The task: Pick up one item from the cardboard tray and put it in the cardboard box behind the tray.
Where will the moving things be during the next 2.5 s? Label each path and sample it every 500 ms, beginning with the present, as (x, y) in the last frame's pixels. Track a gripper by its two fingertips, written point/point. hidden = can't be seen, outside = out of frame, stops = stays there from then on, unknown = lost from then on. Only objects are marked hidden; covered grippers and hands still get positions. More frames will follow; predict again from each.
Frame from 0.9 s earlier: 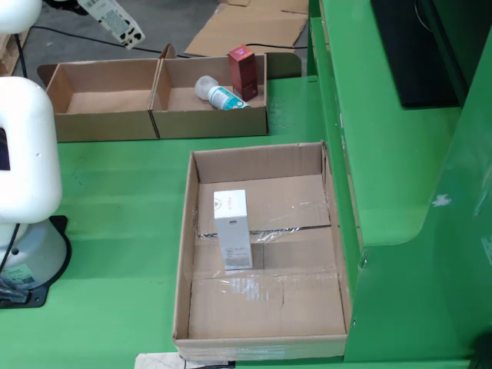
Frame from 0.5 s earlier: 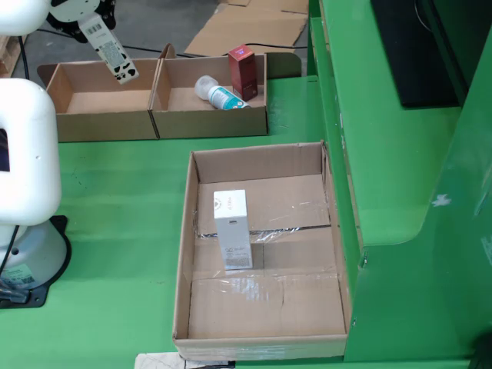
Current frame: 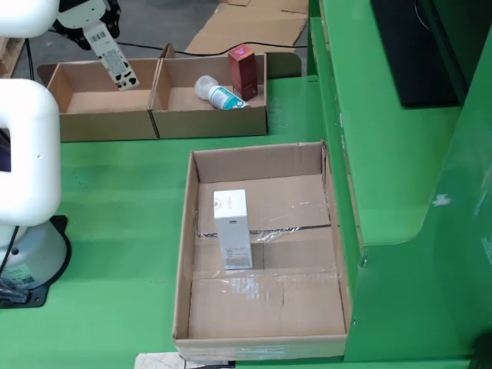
white carton with black spots: (111, 56) (125, 53) (144, 36) (142, 25) (140, 14) (128, 19)
robot's right gripper: (99, 44)/(120, 34) (112, 40)/(133, 31) (132, 24)/(152, 13) (122, 19)/(142, 9) (125, 4)/outside (115, 8)/outside

